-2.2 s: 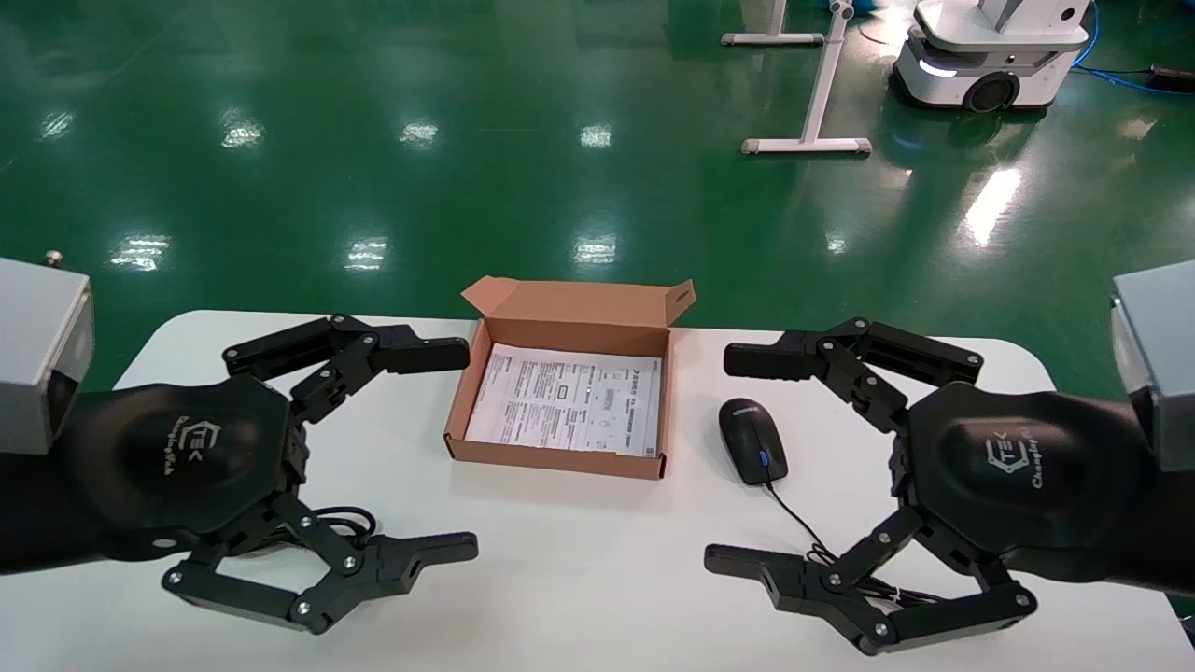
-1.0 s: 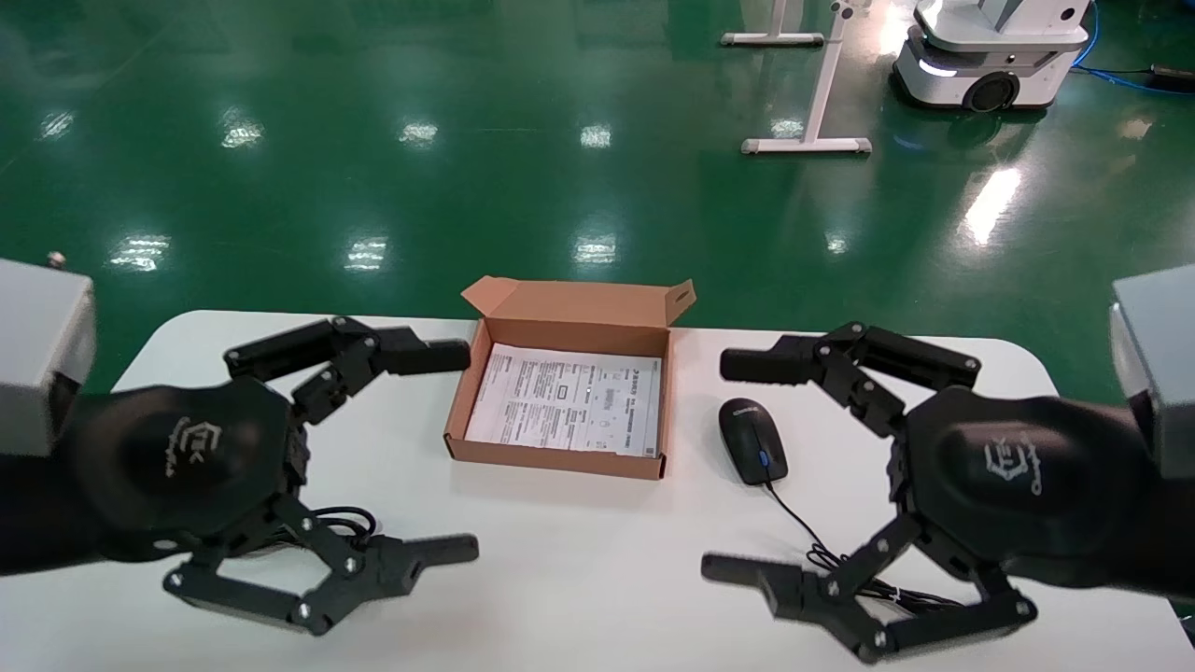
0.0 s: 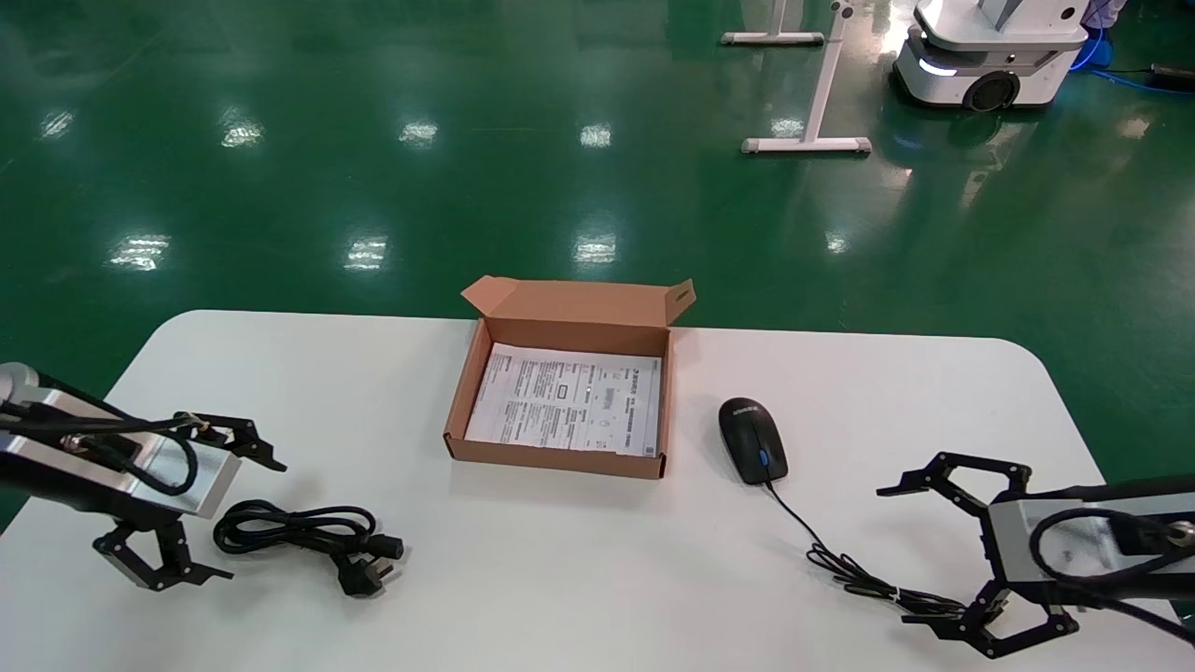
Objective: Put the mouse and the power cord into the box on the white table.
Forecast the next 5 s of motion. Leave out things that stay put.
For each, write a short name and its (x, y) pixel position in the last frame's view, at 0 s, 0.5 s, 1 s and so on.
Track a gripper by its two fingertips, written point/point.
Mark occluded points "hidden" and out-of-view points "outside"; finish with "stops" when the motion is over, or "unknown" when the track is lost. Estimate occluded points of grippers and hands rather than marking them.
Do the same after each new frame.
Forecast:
black wired mouse: (754, 444) (754, 444) (754, 444) (754, 444) (754, 444) (752, 436) (723, 364) (639, 342) (530, 379) (535, 373) (540, 367)
black bundled power cord: (314, 539) (314, 539) (314, 539) (313, 545) (312, 552) (302, 480) (329, 202) (350, 84) (349, 144) (366, 190) (382, 237)
robot's left gripper: (244, 562)/(290, 478) (261, 581)/(307, 500) (269, 589)/(312, 509) (274, 585)/(313, 513) (288, 573)/(312, 529) (300, 510)/(307, 496) (325, 179)/(323, 171) (364, 117)/(362, 108) (343, 145)/(341, 136) (320, 159)/(319, 151) (365, 214)/(365, 206)
robot's right gripper: (917, 602)/(895, 502) (933, 620)/(902, 528) (934, 634)/(899, 543) (927, 628)/(897, 548) (913, 611)/(895, 564) (905, 539)/(900, 525) (818, 284)/(817, 276) (661, 238)/(660, 231) (600, 319)/(599, 312) (574, 318)/(573, 312) (586, 307)/(583, 294)

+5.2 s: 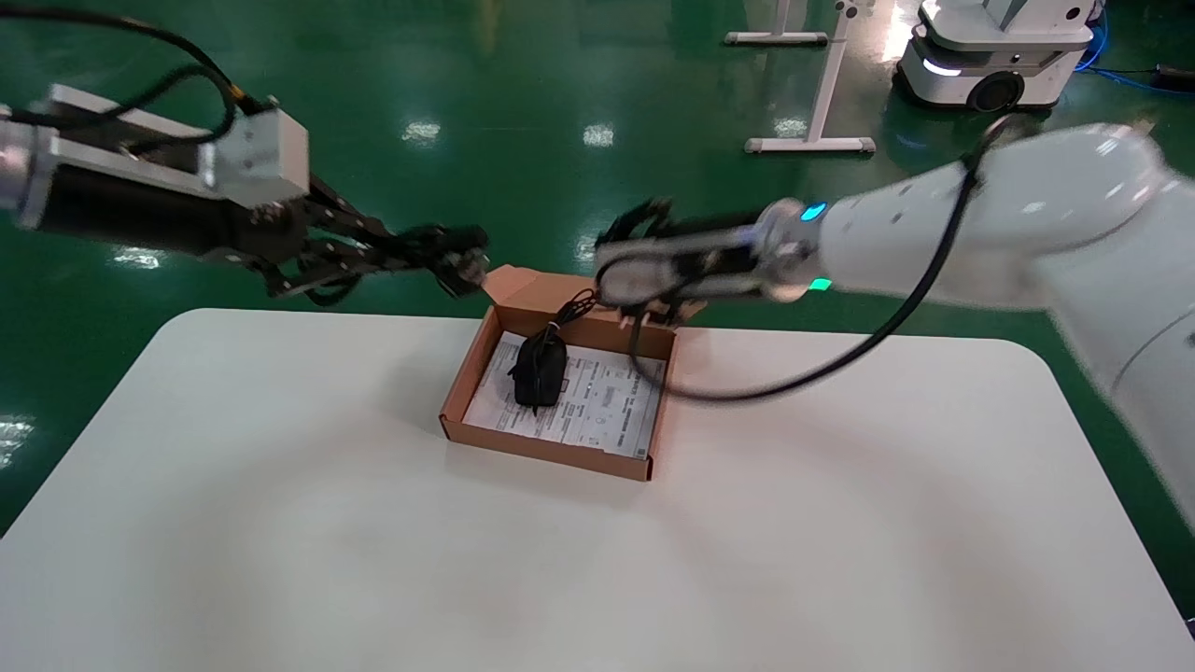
black bundled power cord: (388, 256) (547, 406) (557, 374) stops
robot's left gripper: (414, 270)/(415, 262) (532, 393)/(534, 385) (546, 368)/(548, 361) (554, 375)/(556, 364) (585, 387)/(585, 353) (578, 393)/(567, 322) (529, 416)/(512, 313) (460, 504)/(455, 360) (443, 541)/(445, 382) (445, 532)/(446, 377) (446, 529)/(446, 375)
robot's right gripper: (627, 273)/(625, 251) (759, 249)/(759, 194) (786, 267)/(790, 193) (785, 269)/(792, 190) (733, 290)/(752, 209) (706, 311)/(735, 225) (711, 357)/(741, 258) (737, 487)/(751, 348) (747, 555)/(753, 394) (745, 536)/(753, 381) (745, 530)/(753, 378)

